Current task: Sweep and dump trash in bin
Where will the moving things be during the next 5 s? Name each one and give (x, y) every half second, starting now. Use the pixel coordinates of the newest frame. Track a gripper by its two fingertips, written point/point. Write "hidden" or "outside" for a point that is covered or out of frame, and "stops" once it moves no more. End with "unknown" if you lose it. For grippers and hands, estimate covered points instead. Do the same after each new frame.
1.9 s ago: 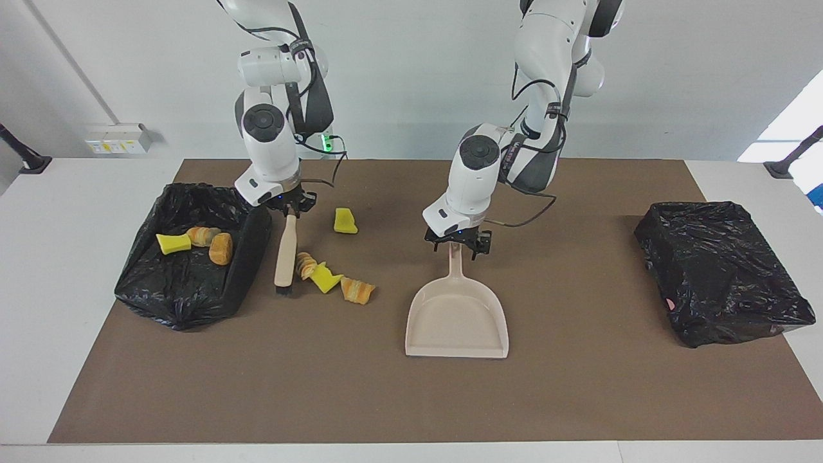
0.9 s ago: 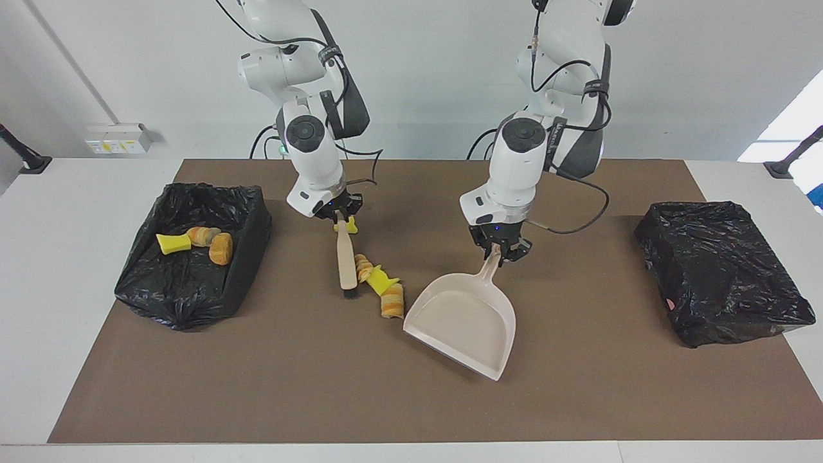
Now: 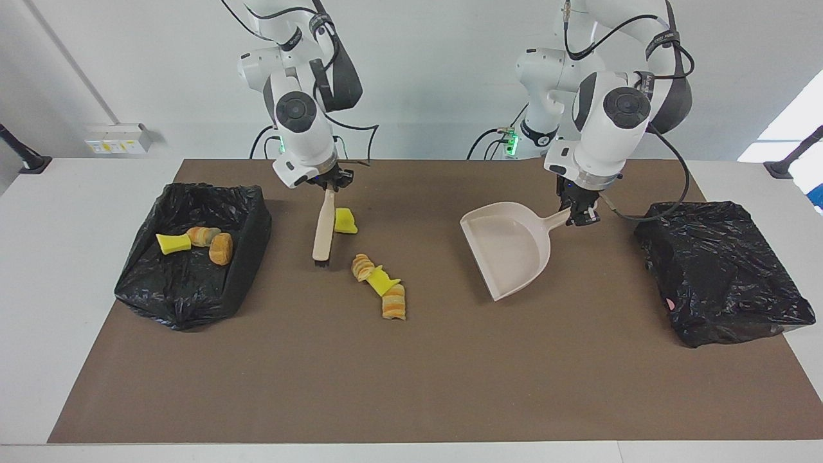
beige dustpan: (509, 247) (483, 247) (474, 247) (468, 249) (467, 254) stops
beige hand brush: (324, 225) (323, 202) (346, 217) (375, 233) (364, 248) (350, 266) (365, 283) (377, 292) (427, 260) (428, 245) (383, 275)
yellow sponge piece: (345, 221) (345, 222) (361, 237) (388, 255) (400, 264) (400, 265) (400, 265) (400, 265) (416, 249) (425, 240) (424, 242)
yellow sponge piece: (381, 280) (381, 280) (381, 281) (377, 304) (375, 318) (378, 317) (384, 316) (390, 314) (426, 288) (425, 282) (409, 289)
small croissant: (363, 268) (363, 268) (364, 268) (368, 284) (371, 294) (371, 293) (371, 293) (372, 292) (408, 269) (430, 261) (427, 266)
striped bread chunk: (393, 302) (393, 302) (393, 302) (403, 310) (409, 315) (410, 315) (414, 314) (420, 313) (443, 303) (448, 308) (442, 315)
robot's left gripper: (562, 213)/(567, 224) (533, 224)/(537, 234) (523, 224)/(527, 234) (518, 224)/(522, 234) stops
robot's right gripper: (334, 179)/(343, 182) (338, 169)/(346, 172) (362, 189)/(371, 191) (389, 207)/(397, 208) (359, 205)/(369, 205) (312, 239)/(322, 237) (330, 263)/(340, 260) (368, 255)/(377, 251) (425, 221)/(433, 216) (411, 208)/(420, 203) (353, 245)/(363, 241)

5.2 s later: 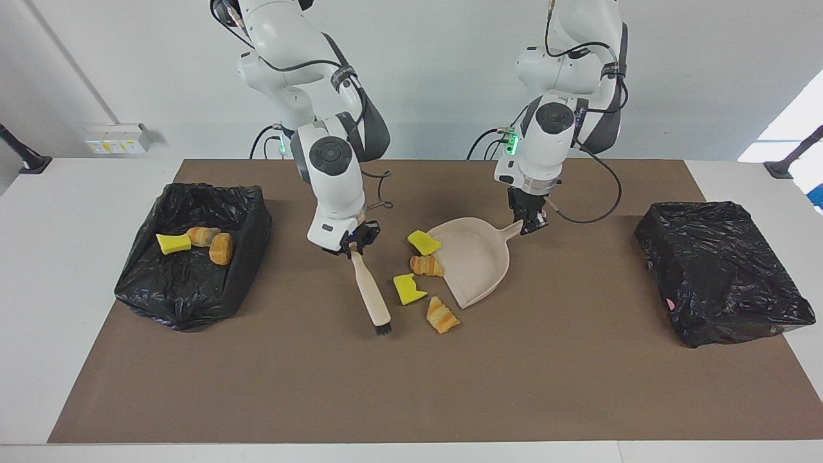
beige dustpan: (467, 257) (467, 257) (467, 257) (467, 257) (468, 259) (472, 266) (473, 268) (473, 268) (492, 269) (511, 271) (541, 268)
beige hand brush: (369, 289) (403, 285) (434, 261) (444, 239) (428, 252) (426, 290) (439, 291) (447, 284) (411, 265) (376, 246) (390, 226)
yellow sponge piece: (424, 242) (425, 242) (447, 233) (453, 229) (450, 235) (449, 242) (449, 244) (449, 244) (461, 250) (475, 255) (502, 252)
yellow sponge piece: (409, 289) (417, 281) (449, 260) (464, 248) (461, 254) (465, 260) (465, 262) (465, 262) (479, 266) (494, 270) (525, 268)
small croissant: (427, 266) (428, 266) (461, 254) (479, 246) (479, 248) (481, 252) (482, 253) (482, 253) (497, 255) (513, 257) (540, 252)
striped bread chunk: (442, 315) (444, 315) (459, 307) (461, 298) (457, 304) (466, 308) (476, 304) (482, 300) (504, 293) (528, 287) (560, 283)
robot's left gripper: (516, 225)/(523, 234) (516, 225)/(523, 234) (516, 225)/(523, 234) (516, 225)/(523, 234) (516, 225)/(523, 234) (515, 225)/(523, 233) (514, 225)/(523, 233) (513, 225)/(521, 232) (515, 226)/(524, 233) (543, 222)/(554, 229) (595, 210)/(607, 217)
robot's right gripper: (351, 259)/(361, 255) (384, 254)/(392, 250) (429, 220)/(437, 215) (412, 209)/(420, 204) (382, 228)/(391, 224) (388, 271)/(396, 267) (413, 263)/(420, 258) (416, 233)/(424, 227) (378, 245)/(387, 241) (358, 209)/(368, 206) (391, 183)/(401, 182)

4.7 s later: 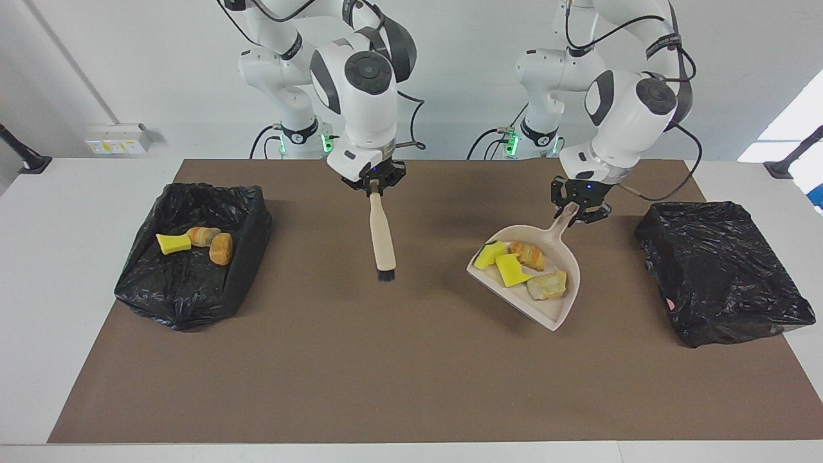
beige dustpan: (529, 271) (551, 266) (662, 243) (744, 226) (764, 226) (771, 229) (783, 228) (785, 224) (746, 217) (690, 217) (620, 237)
beige hand brush: (381, 233) (397, 222) (426, 210) (446, 202) stops
yellow sponge piece: (490, 255) (511, 250) (616, 227) (695, 209) (716, 206) (717, 216) (704, 223) (687, 219) stops
yellow sponge piece: (512, 270) (534, 266) (642, 242) (723, 225) (728, 232) (703, 250) (693, 251) stops
small croissant: (529, 255) (549, 250) (658, 228) (740, 212) (747, 219) (723, 240) (713, 250) stops
striped bread chunk: (547, 286) (570, 281) (684, 257) (768, 241) (770, 252) (750, 283) (756, 298) stops
robot's left gripper: (558, 218)/(569, 225) (633, 203)/(646, 211) (724, 183)/(739, 190) (799, 168)/(814, 176) outside outside outside outside (809, 139)/outside (705, 143)/(724, 146) (620, 169)/(636, 172)
robot's right gripper: (368, 196)/(378, 195) (403, 178)/(413, 178) (433, 173)/(442, 173) (439, 178)/(448, 177) (442, 181)/(451, 181) (437, 177)/(460, 176) (423, 166)/(457, 165) (370, 163)/(409, 156) (307, 180)/(348, 165) (273, 179)/(317, 166) (243, 181)/(289, 172)

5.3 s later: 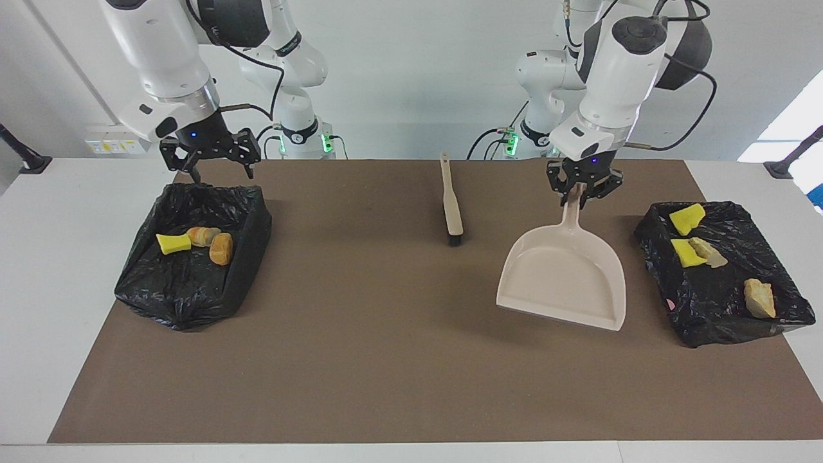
beige dustpan: (563, 270) (501, 306) (446, 315) stops
robot's left gripper: (559, 208)/(574, 211) (477, 246)/(491, 247) (444, 255)/(456, 256) (442, 256)/(454, 257) (445, 257)/(479, 257) (503, 256)/(540, 254) (559, 232)/(599, 231) (596, 191)/(639, 192) (624, 148)/(670, 149) (630, 150)/(677, 151) (635, 153)/(681, 153)
robot's right gripper: (199, 181)/(247, 176) (182, 178)/(231, 177) (179, 157)/(228, 157) (187, 156)/(232, 155) stops

